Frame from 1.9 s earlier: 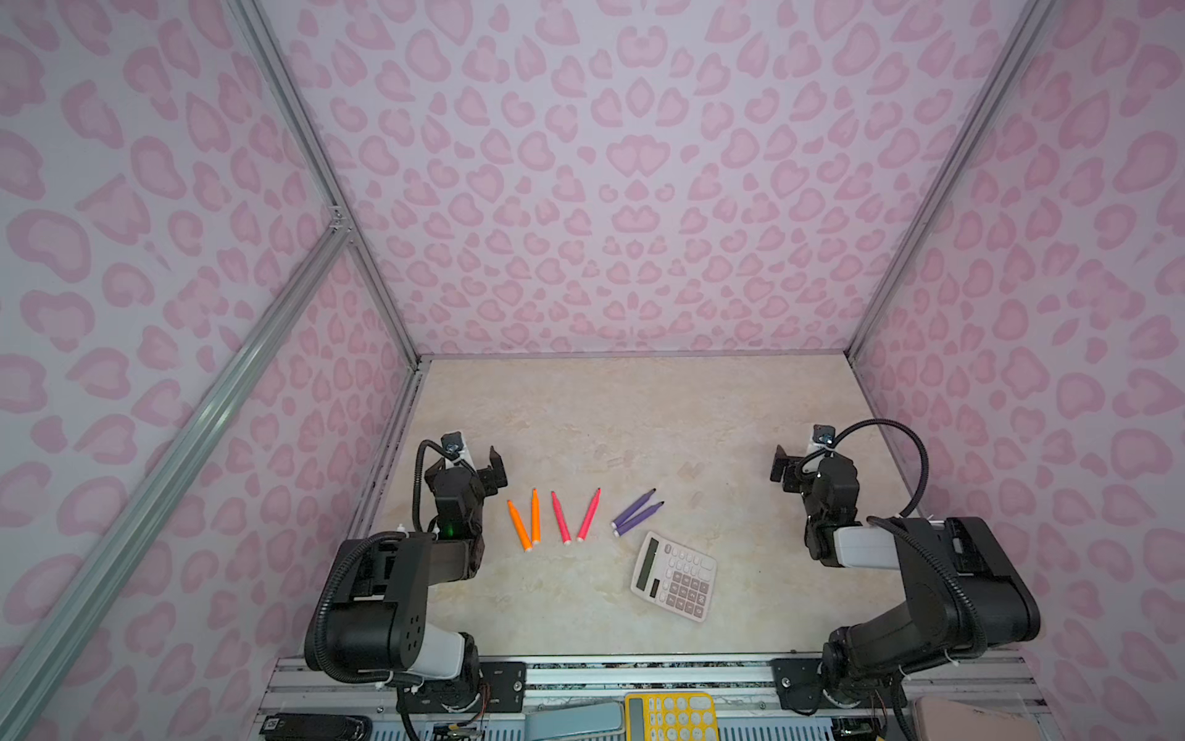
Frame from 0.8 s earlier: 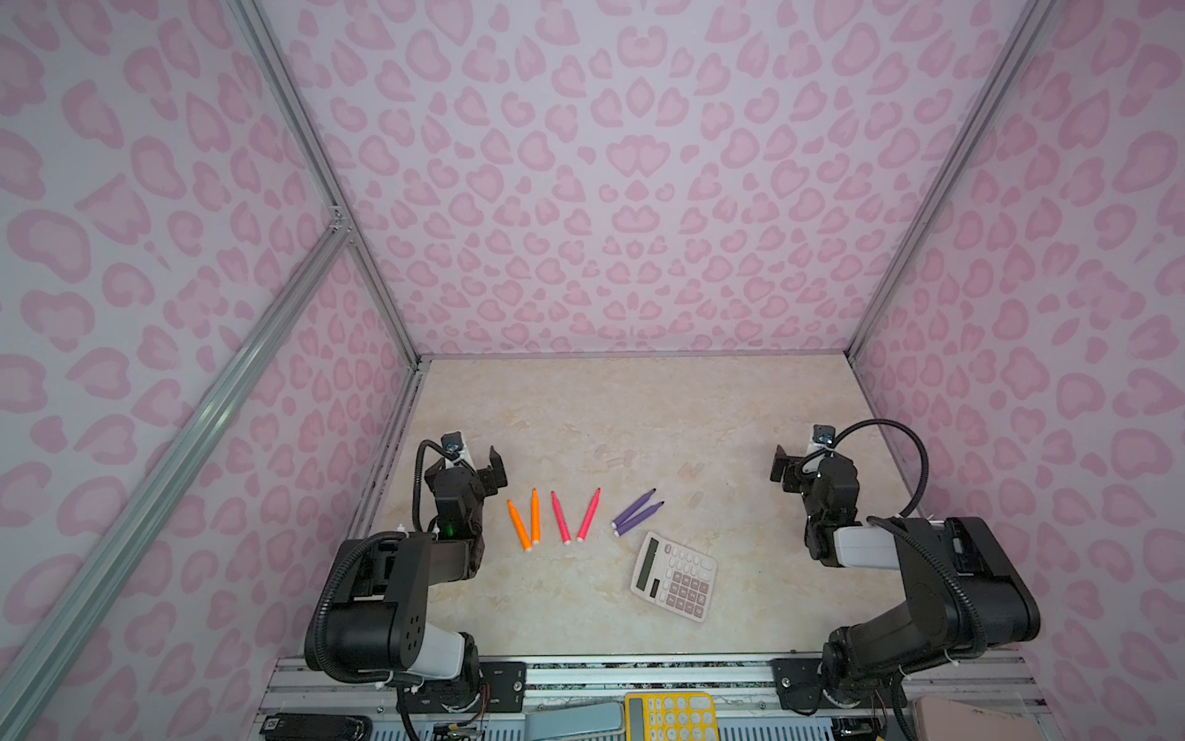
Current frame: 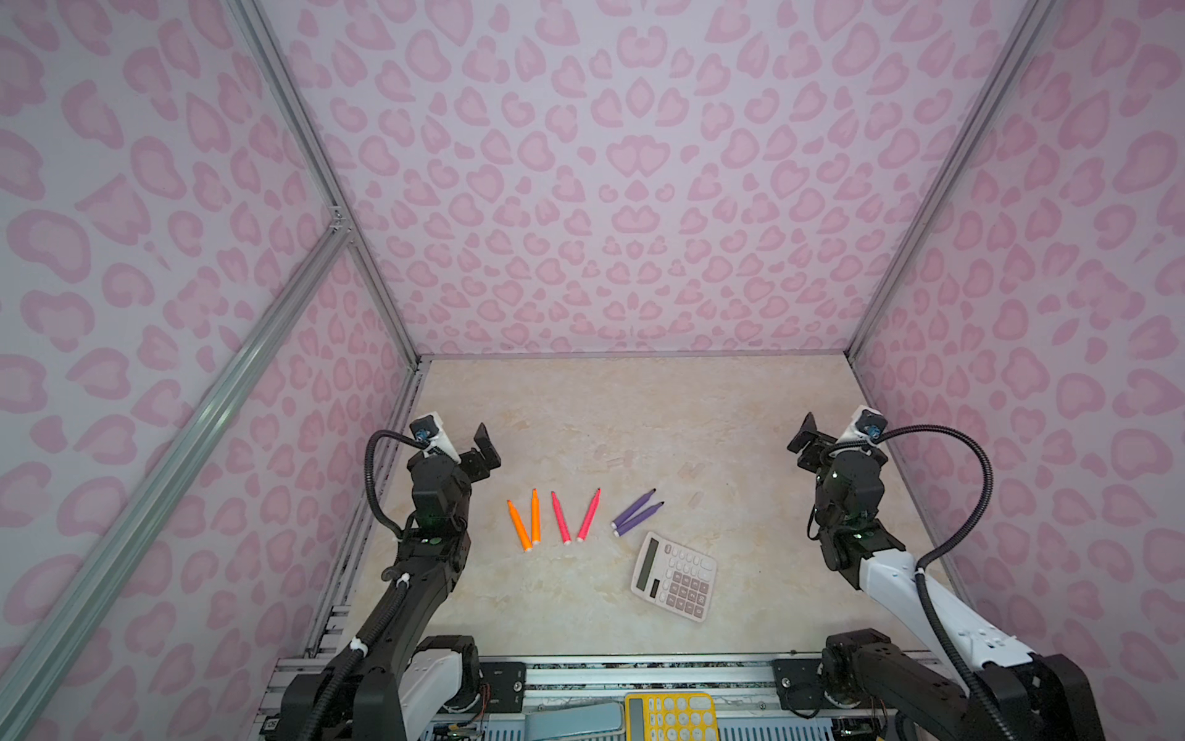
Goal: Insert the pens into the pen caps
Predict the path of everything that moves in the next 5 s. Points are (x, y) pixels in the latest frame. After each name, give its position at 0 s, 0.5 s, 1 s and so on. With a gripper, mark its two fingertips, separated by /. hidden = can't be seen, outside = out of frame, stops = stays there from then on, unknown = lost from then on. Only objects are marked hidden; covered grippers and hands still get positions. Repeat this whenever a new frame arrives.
robot's left gripper: (436, 441)/(483, 427) (462, 468)/(502, 456) (432, 522)/(462, 485) (443, 527)/(481, 492) (464, 512)/(509, 487) (475, 533)/(520, 513) (493, 548)/(536, 524) (476, 542)/(516, 510) (487, 544)/(524, 518) (501, 540)/(531, 517) (507, 538)/(529, 522)
robot's right gripper: (809, 416)/(860, 436) (789, 418)/(821, 438) (690, 424)/(722, 434) (686, 433)/(720, 441) (692, 429)/(728, 437) (701, 427)/(738, 435) (692, 435)/(729, 441) (692, 436)/(731, 441) (684, 438)/(723, 442) stops

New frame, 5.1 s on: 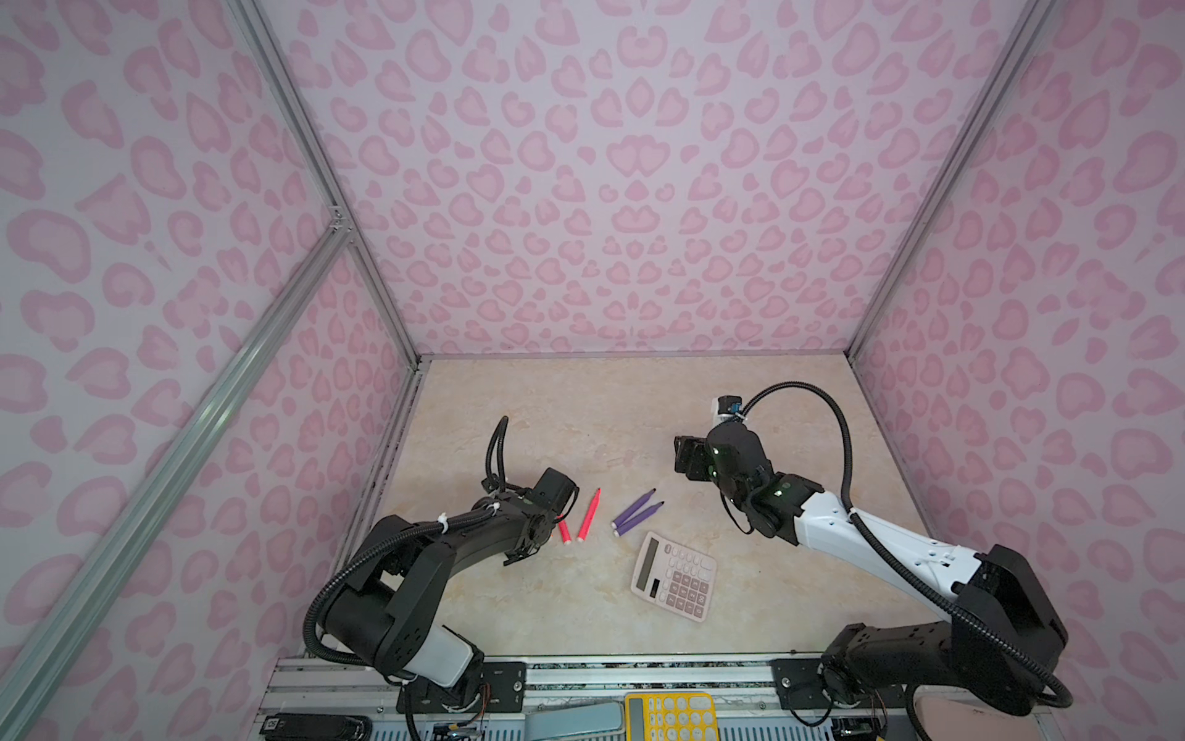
orange pen: hidden hidden hidden hidden hidden (602, 504) (624, 502) (629, 497) (636, 493) stops
robot's left gripper: (507, 538)/(528, 522) (512, 531)/(522, 523) (518, 526)/(520, 524) (509, 506)/(514, 503) (553, 489)/(558, 489) (601, 500)/(606, 502) (624, 498)/(628, 500) (631, 492)/(635, 494) (637, 492)/(641, 494) (642, 491)/(646, 494) (643, 491)/(651, 495)
robot's right gripper: (676, 440)/(714, 443) (675, 439)/(714, 442) (675, 440)/(713, 443) (678, 443)/(716, 446) (673, 451)/(708, 454) (657, 461)/(691, 462) (637, 466)/(670, 466) (630, 471)/(657, 472) (634, 474)/(651, 476) (639, 473)/(645, 474) (637, 475)/(641, 476)

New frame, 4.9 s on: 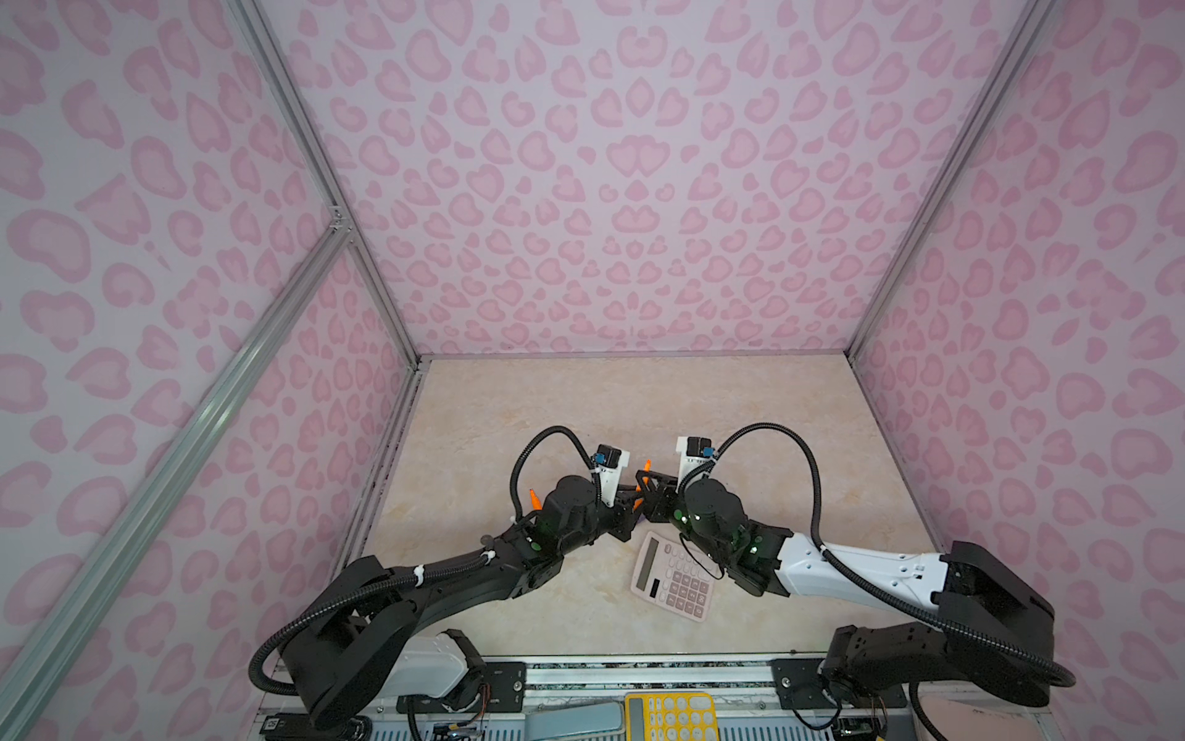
orange pen: (641, 491) (633, 485) (563, 443) (547, 449) (531, 455) stops
robot's left gripper: (642, 491)/(652, 496) (640, 484)/(645, 487) (570, 444)/(576, 443) (538, 463)/(545, 462) (526, 457)/(533, 456) (534, 460)/(541, 458) stops
robot's right gripper: (638, 475)/(642, 475) (630, 472)/(653, 474) (712, 409)/(740, 421) (648, 429)/(670, 434) (619, 450)/(637, 452) (629, 443)/(647, 446) (626, 452)/(644, 453) (631, 457)/(646, 459) (632, 450)/(651, 452) stops

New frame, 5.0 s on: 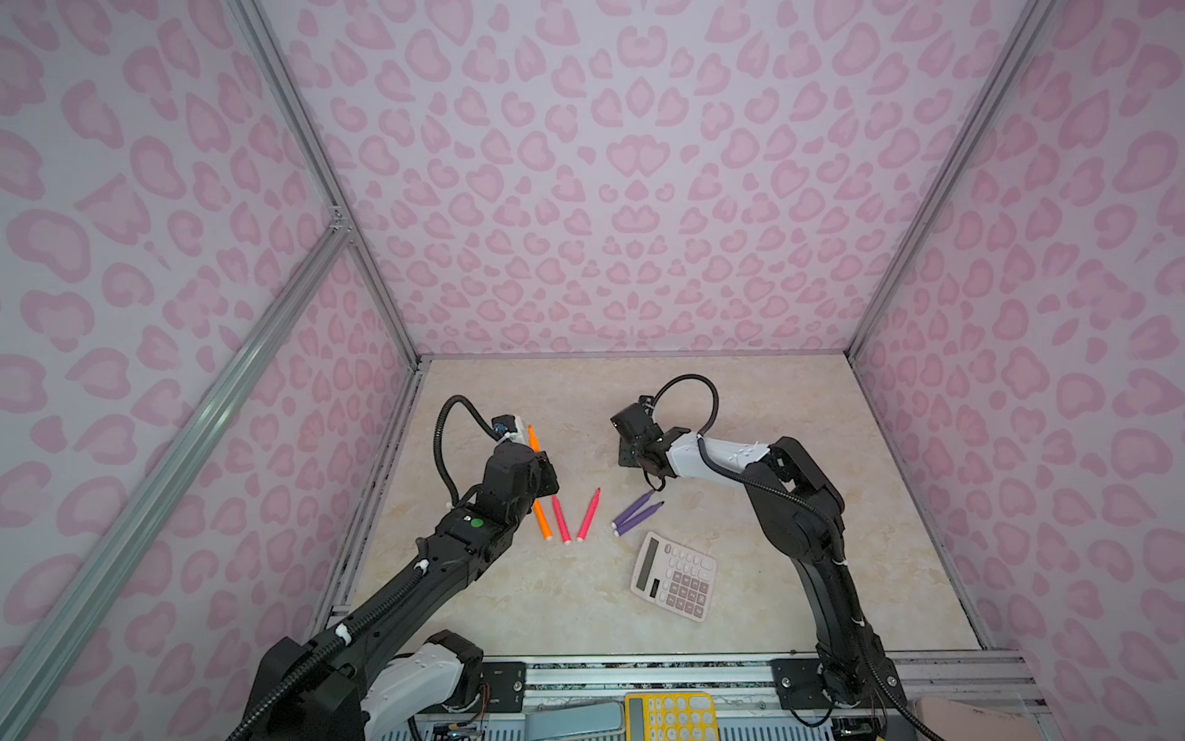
orange pen: (539, 454) (544, 454) (568, 454) (609, 465) (631, 471) (640, 475) (639, 479) (639, 477) (637, 478) stops
robot's left gripper: (537, 456)/(544, 454) (545, 457)/(552, 456) (571, 455)/(578, 454) (612, 466)/(618, 468) (639, 474)/(644, 476) (645, 479)/(651, 481) (648, 474)/(653, 477) (646, 473)/(651, 475) (643, 472)/(649, 474) (637, 473)/(643, 475) (634, 476)/(639, 477)
robot's right gripper: (630, 448)/(642, 449) (642, 454)/(648, 454) (664, 445)/(669, 446) (679, 426)/(684, 428) (661, 421)/(666, 422) (652, 425)/(657, 426) (649, 424)/(654, 426) (650, 424)/(654, 426) (642, 430)/(647, 431) (641, 437)/(645, 439) (636, 442)/(640, 443)

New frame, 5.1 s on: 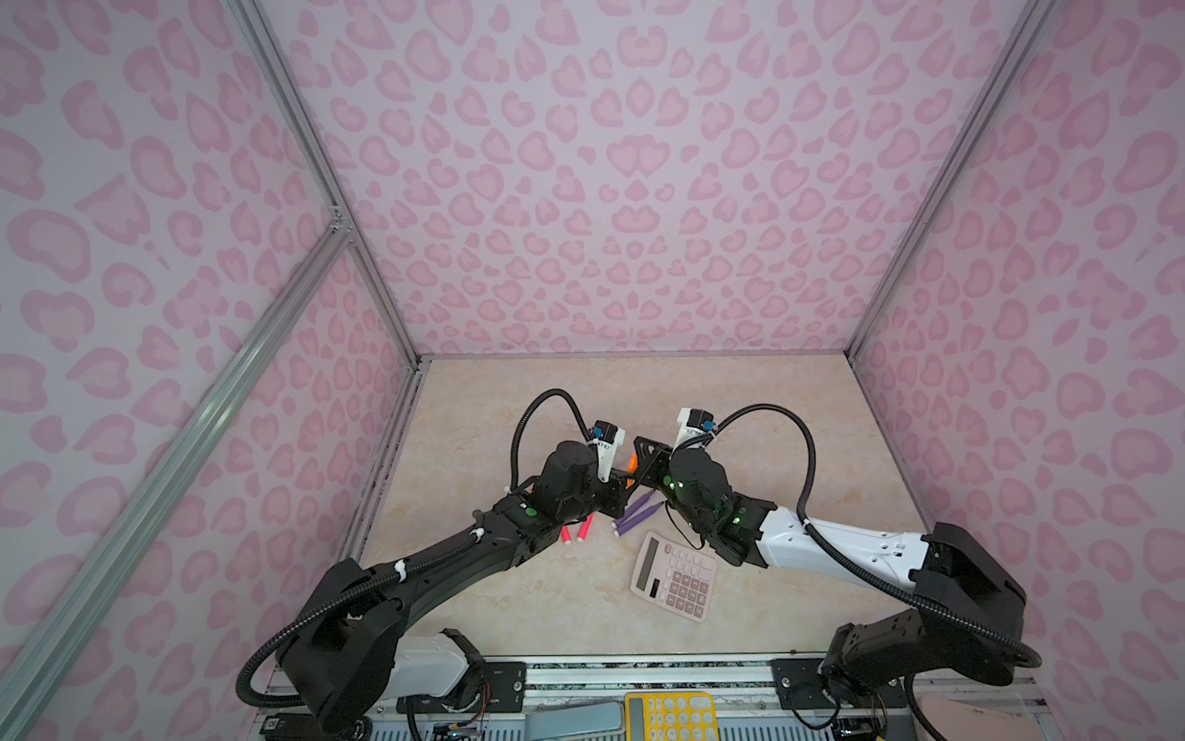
orange pen: (628, 476) (622, 480) (619, 474) (616, 468) (623, 466) (632, 473) (636, 475) (634, 481) (624, 484) (612, 494) (604, 503)
robot's left gripper: (633, 476)/(639, 478) (627, 478)/(633, 480) (628, 478)/(632, 480) (623, 463)/(628, 464) (635, 464)/(640, 467) (644, 470)/(649, 472) (646, 471)/(652, 474) (644, 473)/(649, 475) (634, 474)/(639, 476) (620, 479)/(625, 482) (612, 497)/(617, 499)
robot's right gripper: (635, 442)/(639, 443) (628, 445)/(632, 446) (631, 450)/(634, 450) (627, 456)/(640, 454) (634, 426)/(656, 427) (629, 416)/(647, 419) (630, 416)/(641, 418) (632, 422)/(635, 423) (622, 425)/(626, 425) (612, 435)/(616, 436) (603, 453)/(608, 454)

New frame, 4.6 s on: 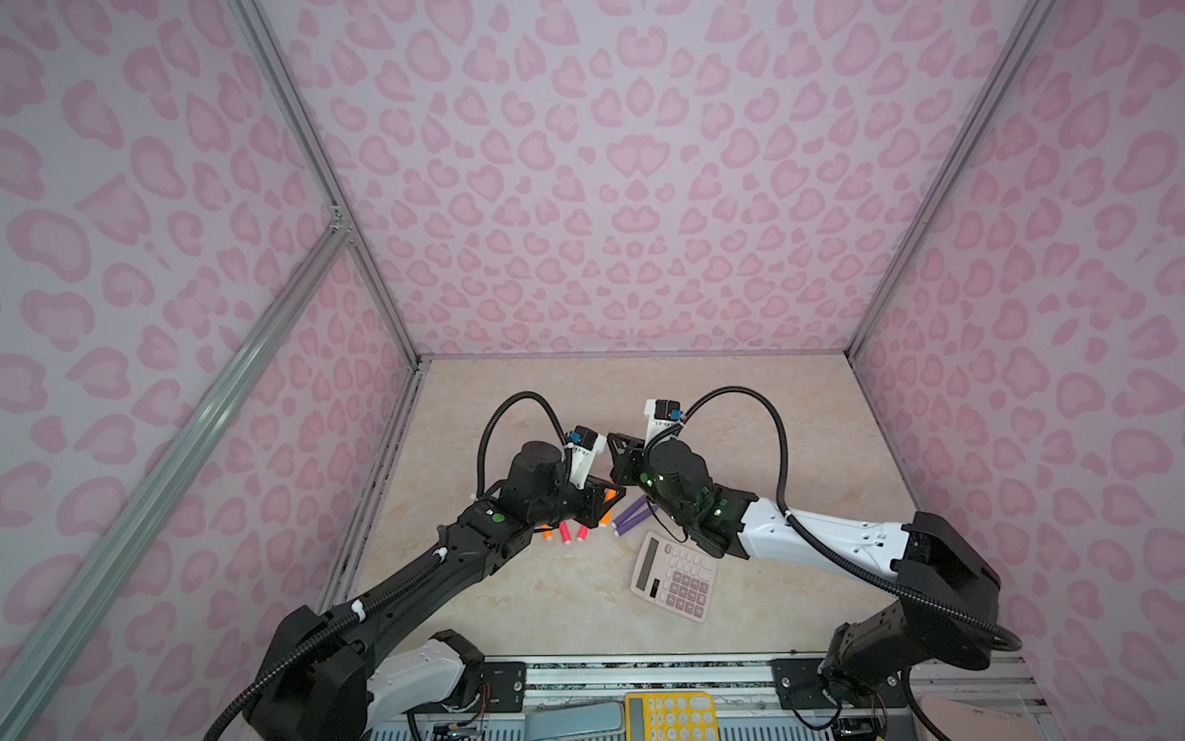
orange pen: (609, 498) (602, 504) (594, 511) (587, 517) (582, 518) (577, 519) (571, 498) (559, 471) (522, 477) (495, 495) (500, 495)
clear pen cap: hidden hidden hidden hidden hidden (589, 484) (578, 462) (560, 435) hidden hidden hidden
robot's left gripper: (616, 484)/(621, 487) (610, 499)/(614, 502) (600, 501)/(605, 503) (590, 502)/(596, 504) (587, 504)/(591, 505) (585, 502)/(589, 503) (586, 499)/(590, 500) (562, 450)/(568, 451) (509, 461)/(516, 458) (489, 501)/(495, 497) (492, 501)/(503, 491)
robot's right gripper: (607, 440)/(611, 441) (602, 456)/(606, 456) (595, 460)/(599, 461) (587, 463)/(591, 464) (582, 465)/(586, 465) (578, 463)/(582, 464) (579, 460)/(582, 460) (579, 471)/(600, 469) (594, 470)/(619, 469) stops

